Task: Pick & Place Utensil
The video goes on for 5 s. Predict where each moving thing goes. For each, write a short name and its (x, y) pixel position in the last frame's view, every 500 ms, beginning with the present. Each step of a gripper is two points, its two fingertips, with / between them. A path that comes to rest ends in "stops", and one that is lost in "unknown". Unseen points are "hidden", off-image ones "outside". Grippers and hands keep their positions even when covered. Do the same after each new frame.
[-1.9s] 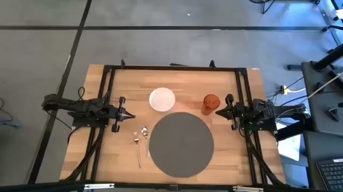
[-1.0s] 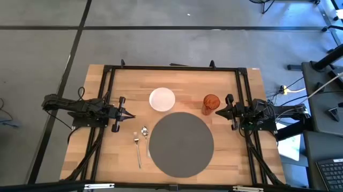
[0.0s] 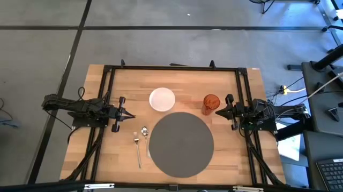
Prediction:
robot's left gripper: (135, 117)/(135, 117) (135, 117)/(135, 117) (135, 117)/(135, 117) (135, 117)/(135, 117) (135, 112)/(135, 112) (132, 96)/(132, 97) (140, 92)/(140, 92) (157, 95)/(157, 96) (158, 106)/(159, 110) (160, 109)/(161, 115) (160, 109)/(161, 115)

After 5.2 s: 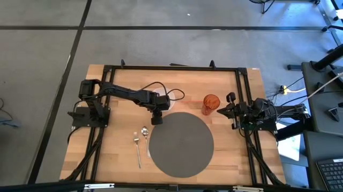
white bowl: (162, 99) (161, 98) (174, 116) (180, 130) (183, 138) stops
robot's left gripper: (160, 110)/(161, 114) (163, 111)/(163, 111) (174, 130)/(174, 130) (181, 149)/(181, 149) (180, 151)/(180, 151) (181, 152)/(181, 153) (182, 153)/(182, 158) (173, 123)/(173, 125) (158, 110)/(158, 110) (151, 107)/(151, 107) (150, 104)/(150, 104)

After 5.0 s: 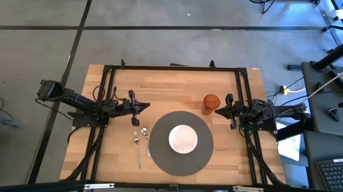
robot's left gripper: (150, 104)/(150, 104) (150, 101)/(150, 101) (141, 99)/(141, 99) (141, 99)/(141, 100) (137, 95)/(137, 95) (135, 96)/(135, 96) (135, 102)/(135, 102) (138, 100)/(138, 100) (136, 95)/(137, 95) (137, 97)/(137, 97) (136, 94)/(136, 94)
robot's right gripper: (215, 112)/(215, 112) (215, 111)/(215, 111) (215, 112)/(215, 111) (215, 113)/(215, 112) (215, 113)/(215, 113) (216, 115)/(216, 115) (217, 113)/(217, 112) (216, 105)/(216, 104) (214, 92)/(215, 92) (218, 96)/(220, 89) (219, 103)/(221, 95)

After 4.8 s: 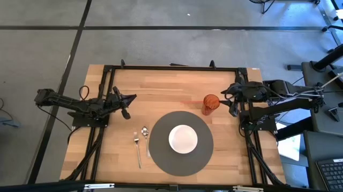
orange translucent cup: (210, 105) (210, 105) (210, 105) (210, 105) (210, 105) (210, 105) (210, 105) (210, 105) (209, 105) (208, 107) (208, 117)
robot's right gripper: (219, 102)/(221, 94) (219, 103)/(221, 95) (214, 105)/(216, 97) (216, 107)/(217, 99) (212, 110)/(212, 103) (212, 111)/(212, 103) (212, 111)/(211, 103) (212, 112)/(211, 104) (211, 113)/(211, 107) (210, 113)/(210, 112) (211, 125)/(211, 124)

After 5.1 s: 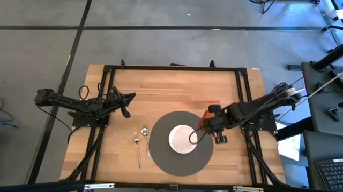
orange translucent cup: (208, 120) (208, 127) stops
robot's left gripper: (136, 94)/(136, 94) (136, 94)/(136, 94) (136, 94)/(136, 94) (136, 94)/(136, 94) (136, 94)/(136, 94) (136, 94)/(136, 94) (135, 93)/(135, 93) (137, 95)/(137, 95) (137, 95)/(137, 95) (162, 88)/(162, 88) (191, 99)/(191, 102)
robot's right gripper: (210, 128)/(210, 127) (209, 134)/(209, 133) (209, 135)/(209, 133) (210, 138)/(209, 130) (206, 140)/(204, 130) (222, 126)/(219, 119) (223, 121)/(223, 121) (223, 121)/(223, 121) (229, 118)/(229, 118) stops

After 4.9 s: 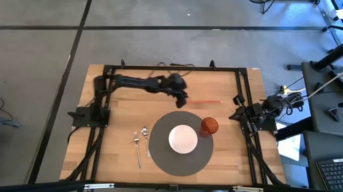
red straw: (201, 101) (201, 101) (201, 101) (201, 100) (197, 91) (197, 79) (192, 80) (185, 83) (187, 97) (188, 102) (188, 103)
robot's left gripper: (188, 96)/(189, 98) (186, 101)/(188, 106) (183, 101)/(184, 106) (184, 104)/(184, 104) (182, 98)/(182, 98) (176, 86)/(176, 86) (176, 82)/(176, 82) (170, 94)/(170, 94) (176, 103)/(176, 103) (177, 107)/(177, 107) (177, 107)/(177, 107)
robot's right gripper: (230, 119)/(229, 118) (229, 120)/(229, 119) (229, 119)/(229, 119) (229, 119)/(229, 118) (229, 119)/(229, 119) (229, 119)/(229, 119) (229, 116)/(229, 116) (222, 114)/(220, 105) (209, 105)/(209, 94) (208, 103)/(203, 91) (201, 102)/(198, 93)

